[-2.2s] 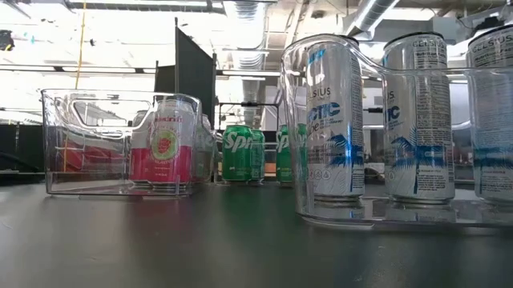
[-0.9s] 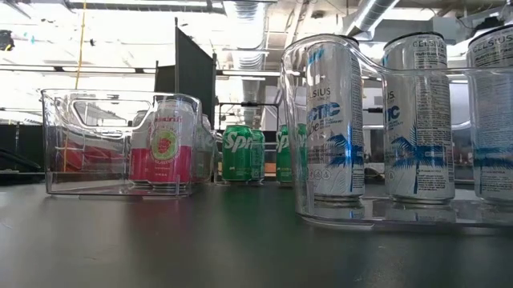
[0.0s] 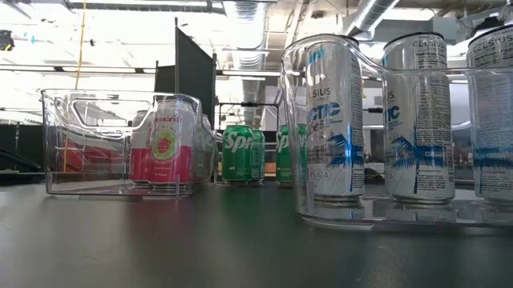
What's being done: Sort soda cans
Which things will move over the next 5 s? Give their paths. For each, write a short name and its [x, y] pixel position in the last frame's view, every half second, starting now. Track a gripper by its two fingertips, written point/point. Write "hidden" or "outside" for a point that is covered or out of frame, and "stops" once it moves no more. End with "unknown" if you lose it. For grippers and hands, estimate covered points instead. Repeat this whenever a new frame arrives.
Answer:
pink and white Spindrift can: hidden hidden [39, 11] [145, 14] [113, 54] [107, 95] [119, 121] [127, 136] [131, 146] stops
left gripper: outside outside outside outside [91, 81]/[114, 83] [101, 108]/[119, 109] [117, 134]/[129, 134] [128, 143]/[138, 142] [128, 139]/[141, 139] [123, 119]/[142, 120] [130, 72]/[140, 71]

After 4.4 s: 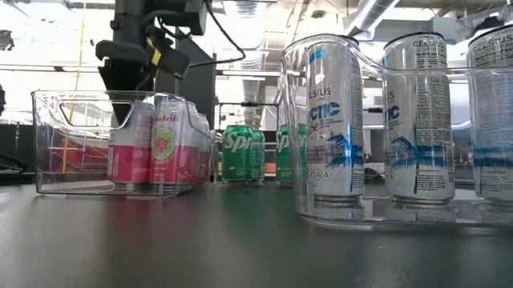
pink and white Spindrift can: [131, 146] [131, 146] [131, 146] [131, 146] [131, 146] [131, 146] [131, 146] [131, 146] [131, 146] [124, 145] [115, 144]
clear bin of pink Spindrift cans: [122, 145] [122, 145] [122, 145] [122, 145] [122, 145] [122, 145] [122, 145] [122, 145] [122, 145] [115, 144] [107, 142]
left gripper: [121, 128]/[142, 130] [129, 81]/[141, 81] [134, 43]/[139, 41] [129, 36]/[134, 33] [125, 29]/[129, 25] [121, 49]/[126, 46] [108, 75]/[113, 72] [88, 92]/[94, 89] [84, 96]/[91, 92] [89, 95]/[95, 91] [95, 94]/[101, 89]
right gripper: outside outside outside outside [309, 80]/[313, 81] [289, 67]/[293, 68] [290, 71]/[294, 72] [313, 93]/[317, 94] [337, 125]/[341, 125] [342, 138]/[347, 138] [343, 146]/[348, 146]

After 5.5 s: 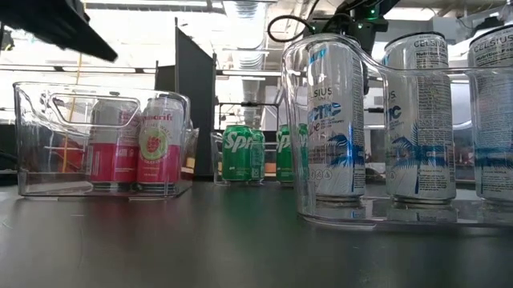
pink and white Spindrift can: [113, 144] [113, 144] [113, 144] [117, 144] [127, 145] [133, 146] [134, 146] [135, 146] [137, 147] [139, 149] [143, 151]
clear bin of pink Spindrift cans: [105, 142] [105, 142] [105, 142] [109, 142] [118, 144] [124, 145] [126, 145] [128, 146] [131, 147] [135, 149] [141, 151]
left gripper: [112, 62]/[117, 57] [58, 60]/[66, 55] [55, 113]/[64, 108] [64, 154]/[75, 149] [72, 158]/[83, 152] [73, 157]/[84, 152] [65, 150]/[75, 145] [56, 143]/[67, 138] [68, 142]/[78, 137] [87, 142]/[96, 137] [93, 146]/[101, 141]
right gripper: [341, 144]/[346, 144] [337, 135]/[342, 135] [335, 128]/[340, 128] [329, 117]/[333, 118] [317, 101]/[321, 102] [283, 97]/[288, 99] [215, 111]/[221, 115] [148, 125]/[155, 131] [151, 137]/[158, 143] [163, 141]/[170, 146] [169, 142]/[175, 146]

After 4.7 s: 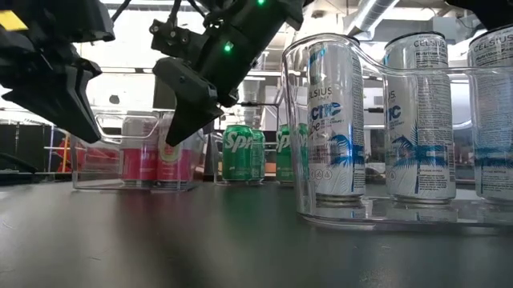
pink and white Spindrift can: [140, 150] [144, 151] [148, 153] [151, 154] stops
clear bin of pink Spindrift cans: [137, 150] [143, 151] [149, 153] [154, 154] stops
left gripper: [92, 144]/[101, 139] [94, 147]/[102, 142] [75, 149]/[83, 146] [84, 169]/[91, 165] [106, 179]/[111, 175] [113, 186]/[119, 182] [118, 187]/[123, 183] [123, 174]/[128, 170] [147, 153]/[152, 149] [182, 140]/[187, 137] [220, 129]/[224, 126]
right gripper: [166, 142]/[172, 146] [171, 142]/[177, 146] [175, 143]/[180, 147] [182, 149]/[187, 153] [187, 137]/[192, 140] [206, 90]/[211, 94] [265, 75]/[270, 78] [308, 108]/[313, 110] [338, 136]/[343, 138] [346, 144]/[350, 146] [348, 148]/[352, 150]

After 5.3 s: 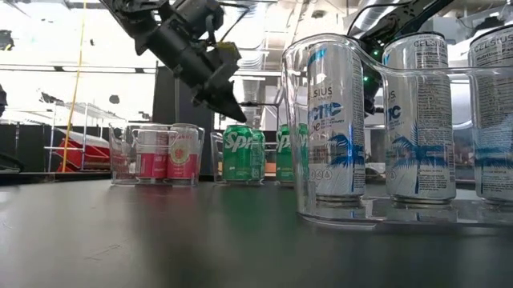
pink and white Spindrift can: [152, 154] [152, 154] [152, 154] [152, 154] [147, 154] [143, 154] [138, 154] [134, 154] stops
clear bin of pink Spindrift cans: [156, 155] [156, 155] [156, 155] [156, 155] [149, 154] [143, 154] [138, 154] [133, 154] stops
clear bin of green Sprite cans: [281, 157] [281, 157] [279, 157] [270, 157] [262, 157] [256, 156] [250, 156] [244, 156] [241, 156] stops
left gripper: [243, 122]/[247, 120] [234, 144]/[238, 141] [235, 144]/[239, 141] [235, 143]/[239, 140] [233, 129]/[237, 126] [234, 120]/[238, 117] [234, 111]/[238, 108] [241, 111]/[245, 108] [242, 130]/[246, 126] [230, 151]/[235, 148] [228, 144]/[233, 140]
right gripper: [350, 150]/[354, 152] [345, 150]/[349, 152] [335, 148]/[339, 150] [327, 144]/[331, 146] [319, 142]/[323, 144] [313, 143]/[317, 145] [307, 144]/[311, 145] [302, 143]/[306, 144] [301, 141]/[305, 142] [301, 139]/[305, 141] [298, 136]/[302, 138]

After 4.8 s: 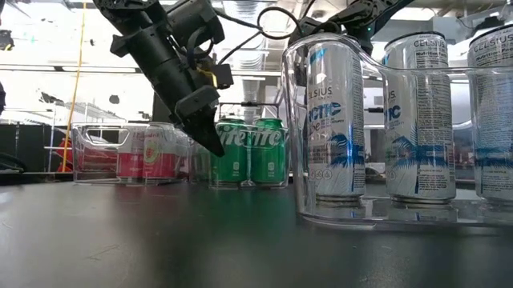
clear bin of green Sprite cans: [239, 156] [236, 156] [228, 155] [229, 155] [229, 155] [225, 155] [211, 156] [207, 156] stops
left gripper: [220, 158]/[224, 154] [241, 122]/[245, 119] [238, 111]/[242, 108] [233, 107]/[237, 103] [222, 96]/[226, 93] [215, 81]/[219, 78] [213, 78]/[217, 74] [213, 78]/[217, 75] [215, 82]/[219, 78] [210, 66]/[214, 62] [223, 50]/[228, 41]
right gripper: [301, 138]/[305, 140] [295, 133]/[299, 135] [270, 123]/[274, 127] [269, 130]/[273, 133] [274, 142]/[278, 144] [268, 148]/[272, 150] [256, 143]/[260, 146] [252, 140]/[256, 143] [277, 118]/[281, 122] [328, 28]/[333, 32] outside

